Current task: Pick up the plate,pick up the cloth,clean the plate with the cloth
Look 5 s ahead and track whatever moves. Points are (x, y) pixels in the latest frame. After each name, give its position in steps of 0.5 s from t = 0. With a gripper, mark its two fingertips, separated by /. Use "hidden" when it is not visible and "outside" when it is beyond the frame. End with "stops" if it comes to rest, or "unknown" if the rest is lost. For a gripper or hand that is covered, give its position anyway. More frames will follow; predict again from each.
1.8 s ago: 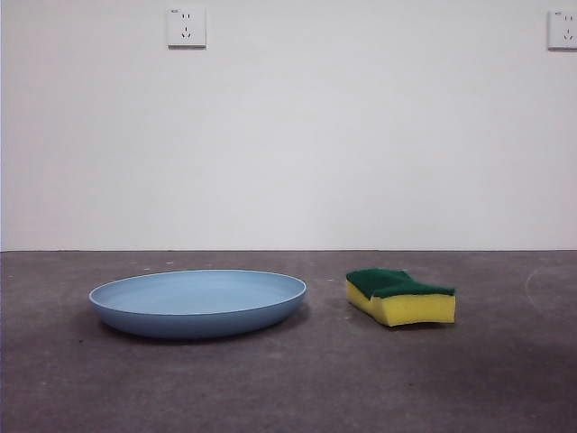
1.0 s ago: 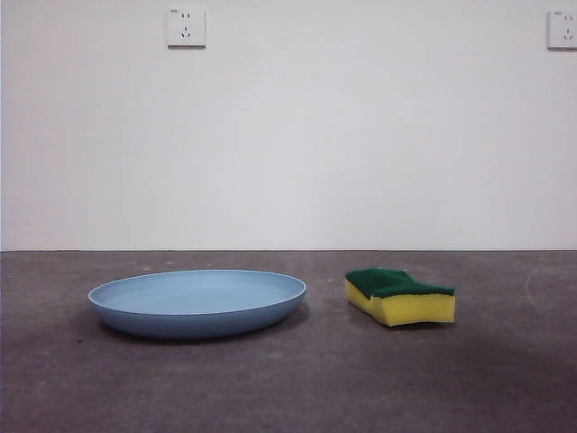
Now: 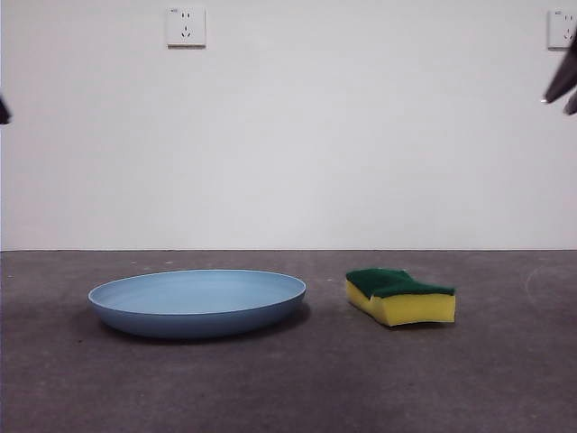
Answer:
blue plate: (197, 303) (197, 303) (198, 303) (202, 287) (180, 166) (151, 110) (131, 153) (298, 137) (317, 117) (313, 97) (300, 98)
yellow and green sponge: (399, 297) (399, 297) (399, 297) (399, 297) (399, 297) (406, 292) (384, 207) (293, 64) (340, 76) (315, 73) (346, 65)
left gripper: (0, 131)/(8, 121) (43, 221)/(83, 204) (85, 296)/(141, 277) (115, 281)/(131, 282) (90, 148)/(104, 151) (59, 89)/(73, 91) (44, 119)/(57, 123) (192, 122)/(205, 124) (201, 115)/(215, 109) (206, 97)/(219, 94) (193, 101)/(205, 95)
right gripper: (545, 101)/(567, 113) (525, 99)/(573, 125) (510, 97)/(575, 135) (501, 96)/(570, 135) (424, 176)/(492, 201) (389, 282)/(436, 277) (376, 231)/(404, 211) (276, 91)/(308, 78) (332, 99)/(356, 82) (305, 97)/(336, 82) (338, 88)/(363, 72)

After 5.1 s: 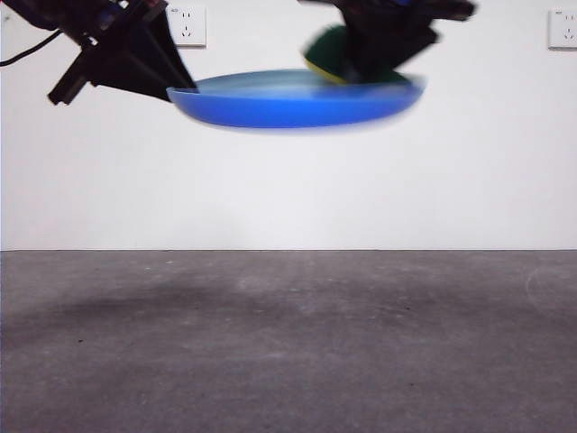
blue plate: (297, 99) (304, 99) (272, 133) (179, 213) (175, 276) (179, 300) (180, 306) stops
yellow and green sponge: (357, 63) (385, 74) (402, 81) hidden hidden (448, 1) (405, 148) (407, 259) (410, 288) (409, 297) (409, 297)
left gripper: (189, 103)/(201, 97) (198, 100)/(210, 94) (172, 118)/(184, 117) (97, 168)/(109, 173) (93, 239)/(109, 243) (80, 267)/(125, 275) (93, 123)/(148, 114) (85, 77)/(142, 61) (78, 78)/(135, 64) (86, 75)/(121, 67) (89, 49)/(95, 44)
right gripper: (350, 86)/(373, 69) (379, 103)/(402, 82) (397, 115)/(420, 90) outside outside (419, 14)/(446, 0) (395, 170)/(419, 151) (399, 282)/(424, 263) (382, 248)/(442, 243) (403, 138)/(456, 142) (466, 34)/(475, 38)

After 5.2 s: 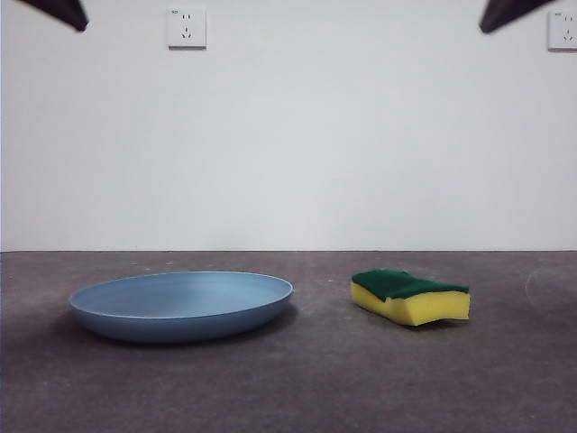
left gripper: (80, 31)/(87, 25) (36, 63)/(43, 55) (8, 50)/(15, 42) outside outside outside outside outside outside outside outside
right gripper: (481, 28)/(487, 32) (527, 83)/(532, 90) (527, 83)/(532, 90) (527, 83)/(532, 90) (527, 83)/(532, 90) (527, 83)/(532, 90) outside outside outside outside outside

